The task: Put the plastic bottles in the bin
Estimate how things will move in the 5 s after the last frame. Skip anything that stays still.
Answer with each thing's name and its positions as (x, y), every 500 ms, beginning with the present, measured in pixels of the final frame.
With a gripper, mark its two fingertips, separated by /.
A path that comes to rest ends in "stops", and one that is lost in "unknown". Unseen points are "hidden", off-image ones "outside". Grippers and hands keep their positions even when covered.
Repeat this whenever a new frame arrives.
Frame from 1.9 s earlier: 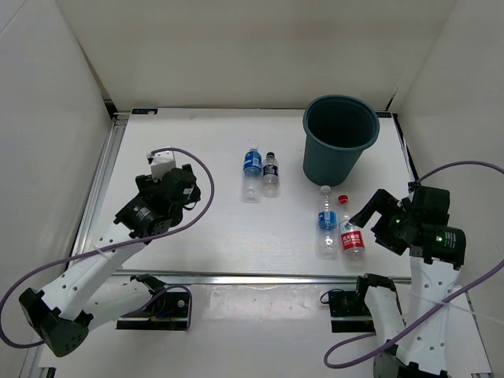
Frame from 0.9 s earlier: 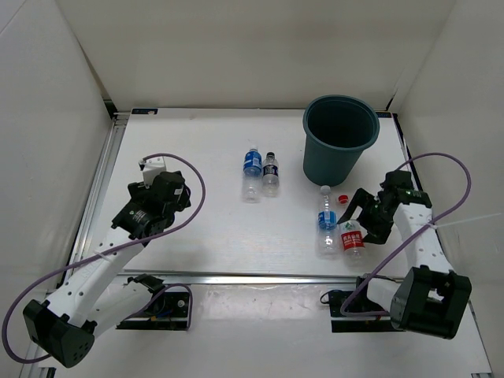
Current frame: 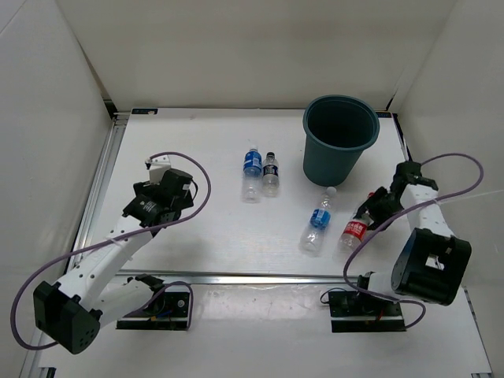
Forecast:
red-label plastic bottle: (358, 224) (399, 120) (359, 118) (340, 127) (342, 137) (342, 137) hidden hidden (338, 132) hidden (338, 132)
light-blue-label plastic bottle: (318, 221) (318, 221) (318, 221) (318, 221) (318, 221) (322, 210) (333, 177) (344, 144) (346, 110) (337, 125) (335, 141)
robot's left gripper: (151, 204)/(180, 197) (157, 202)/(184, 194) (166, 194)/(193, 189) (172, 184)/(199, 180) (178, 183)/(204, 177) (178, 199)/(205, 194) (176, 203)/(203, 198) (173, 205)/(200, 200) (174, 204)/(201, 200) (191, 180)/(218, 178) (229, 171)/(253, 170)
robot's right gripper: (356, 217)/(366, 228) (392, 116)/(403, 127) (352, 89)/(364, 98) (348, 100)/(374, 113) (313, 201)/(340, 210) (311, 228)/(336, 239) (302, 230)/(324, 237) (297, 200)/(314, 205) (337, 97)/(356, 103) (331, 108)/(358, 116) (343, 115)/(375, 126)

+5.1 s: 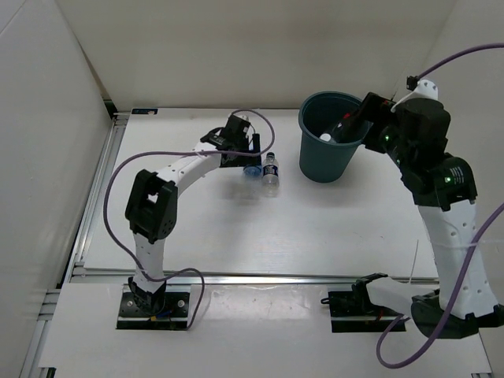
dark-blue-label plastic bottle: (252, 174) (252, 174) (247, 173) (257, 53) (288, 56) (314, 83) (340, 109) stops
small black-label plastic bottle: (270, 174) (279, 174) (297, 175) (298, 175) (298, 175) (298, 175) (298, 175) hidden hidden hidden (291, 174)
robot's left gripper: (233, 165)/(257, 164) (242, 168)/(264, 166) (241, 172)/(257, 170) (251, 50)/(268, 42) (298, 75)/(314, 69) (313, 81)/(334, 76) (283, 108)/(310, 109) (192, 133)/(224, 128) (153, 168)/(186, 160) (138, 197)/(169, 186) (139, 201)/(170, 190)
robot's right gripper: (345, 120)/(376, 130) (357, 133)/(391, 143) (357, 139)/(391, 149) (363, 142)/(396, 155) (378, 146)/(412, 161) (381, 153)/(415, 168) (351, 161)/(384, 165) (277, 184)/(299, 166) (269, 182)/(288, 164) (278, 174)/(296, 159) (281, 177)/(300, 166)

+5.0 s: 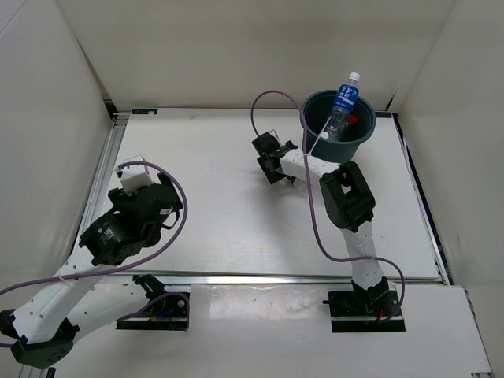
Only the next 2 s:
small black-label plastic bottle: (291, 174) (285, 185) (322, 114) (336, 105) (327, 121)
robot's left gripper: (139, 201)/(170, 190) (133, 206)/(164, 193) (135, 210)/(165, 198) (133, 214)/(162, 201) (134, 214)/(163, 202)
robot's right gripper: (281, 177)/(300, 167) (278, 186)/(293, 179) (282, 101)/(304, 100) (323, 98)/(342, 101) (322, 104)/(350, 111)

